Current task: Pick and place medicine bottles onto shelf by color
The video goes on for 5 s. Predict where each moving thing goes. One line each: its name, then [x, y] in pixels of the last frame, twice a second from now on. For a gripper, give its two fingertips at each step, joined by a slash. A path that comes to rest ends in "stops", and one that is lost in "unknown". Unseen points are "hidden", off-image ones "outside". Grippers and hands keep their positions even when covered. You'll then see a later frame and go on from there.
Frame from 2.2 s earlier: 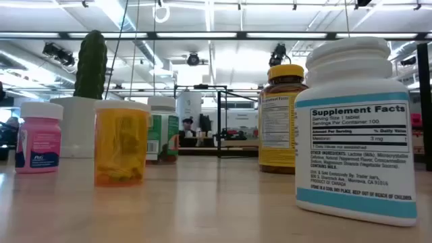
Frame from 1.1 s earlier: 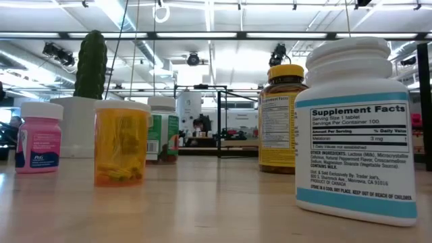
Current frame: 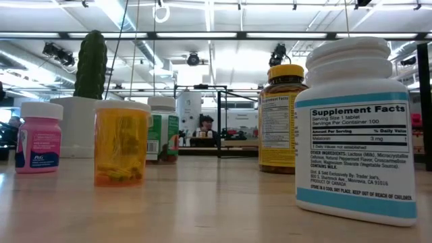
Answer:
robot's left gripper: outside outside outside outside [134, 13]/outside [141, 42]/[152, 11] [136, 37]/[147, 5] [142, 40]/[151, 12] [149, 47]/[158, 24] [156, 50]/[163, 24] [161, 60]/[171, 39]
robot's right gripper: outside outside outside outside outside outside outside outside outside outside outside/[270, 13]

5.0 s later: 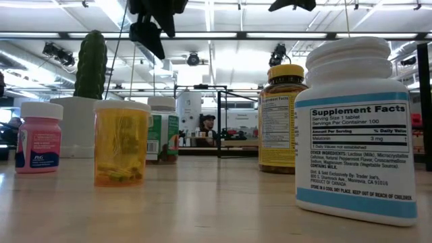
amber bottle with yellow cap and label: [283, 119] [283, 119] [283, 119] [283, 119] [283, 119] [285, 117] [288, 93] [281, 84] [276, 107] [273, 115] [271, 117]
robot's left gripper: [161, 60]/[171, 39] [154, 52]/[170, 29] [166, 3]/outside outside outside outside outside outside outside stops
robot's right gripper: outside/[270, 13] [278, 24]/[283, 42] [295, 24]/[291, 52] [280, 52]/[280, 74] [282, 68]/[286, 87] [281, 80]/[285, 95] [287, 56]/[288, 66] [275, 60]/[283, 66] [271, 97]/[278, 99] [266, 99]/[275, 101] [264, 99]/[277, 101]

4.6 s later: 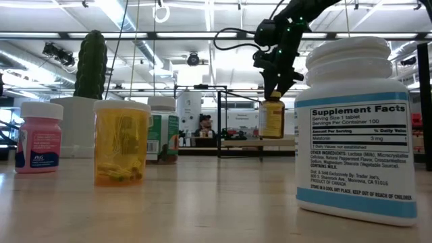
robot's right gripper: [266, 99]/[275, 101] [263, 99]/[277, 101] [246, 60]/[258, 67] [214, 28]/[227, 46] [189, 37]/[204, 58] [158, 50]/[177, 68] [151, 82]/[170, 94] [148, 96]/[168, 104] [150, 101]/[171, 107] [152, 92]/[173, 99] [146, 88]/[167, 98]

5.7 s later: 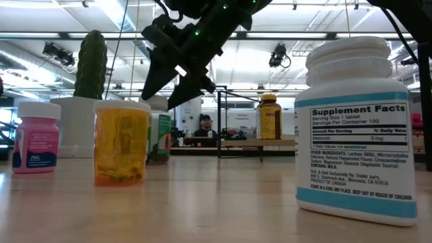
green-labelled bottle with white cap: [153, 130] [153, 130] [160, 125] [215, 108] [248, 93] [253, 107] [249, 117] stops
robot's right gripper: [144, 98]/[166, 109] [144, 100]/[165, 109] [156, 98]/[170, 104] [204, 84]/[216, 86] [240, 74]/[254, 79] [247, 88]/[261, 92] [243, 102]/[257, 105] [243, 102]/[259, 106] [242, 88]/[260, 93] [260, 50]/[277, 67] outside/[329, 25]

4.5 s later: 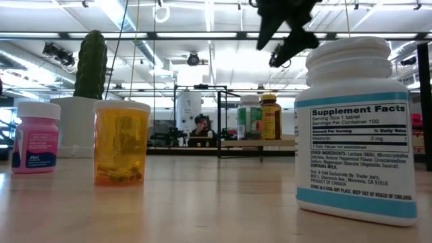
small white bottle: hidden hidden hidden hidden hidden hidden hidden [321, 57] [288, 72] [297, 99] [303, 119]
robot's right gripper: [260, 50]/[277, 67] outside/[329, 25] outside outside outside outside outside [355, 27]/[352, 46] [276, 55]/[284, 61] [295, 86]/[304, 89] [298, 109]/[310, 110]

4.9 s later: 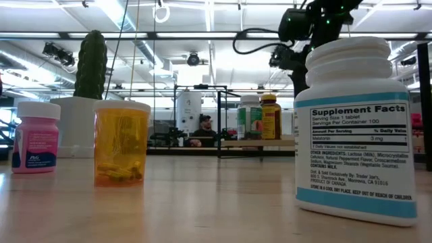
robot's right gripper: [297, 107]/[309, 109] [296, 111]/[307, 112] [294, 110]/[308, 112] [282, 89]/[297, 94] [267, 48]/[283, 62] outside/[296, 25] outside/[300, 1] outside/[293, 15] outside/[293, 24] outside/[325, 89] [370, 46]/[317, 99]

